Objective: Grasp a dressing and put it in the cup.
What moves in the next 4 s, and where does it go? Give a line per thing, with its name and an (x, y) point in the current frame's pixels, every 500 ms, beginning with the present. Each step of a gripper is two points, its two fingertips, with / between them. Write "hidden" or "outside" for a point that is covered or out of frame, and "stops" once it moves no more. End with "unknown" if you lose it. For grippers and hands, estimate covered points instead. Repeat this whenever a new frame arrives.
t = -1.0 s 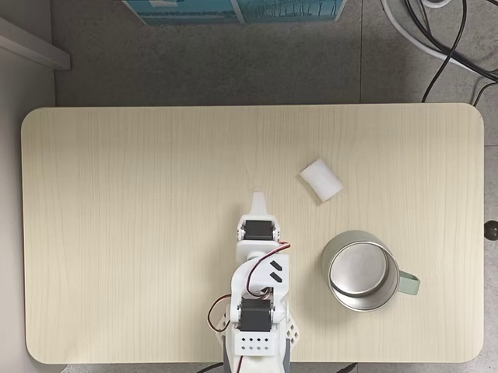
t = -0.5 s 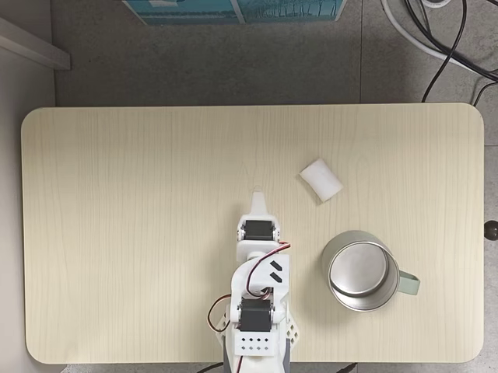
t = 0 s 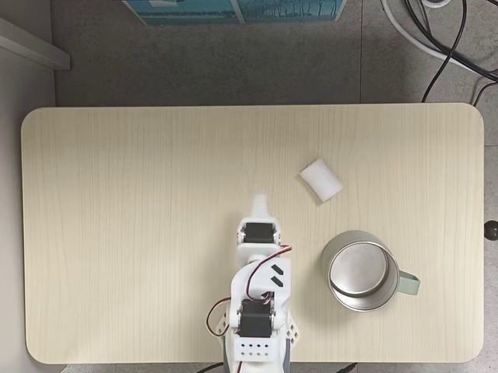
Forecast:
white gauze dressing: (321, 180) (321, 180) (321, 180) hidden hidden hidden (370, 263) (370, 280) (360, 279)
white robot gripper: (261, 194)/(260, 197) (328, 165)/(319, 181) (351, 150)/(329, 186) (325, 162)/(313, 191) (324, 176)/(320, 187) (336, 186)/(331, 195) (369, 248)/(362, 255) (377, 276)/(369, 283) (399, 262)/(366, 286)

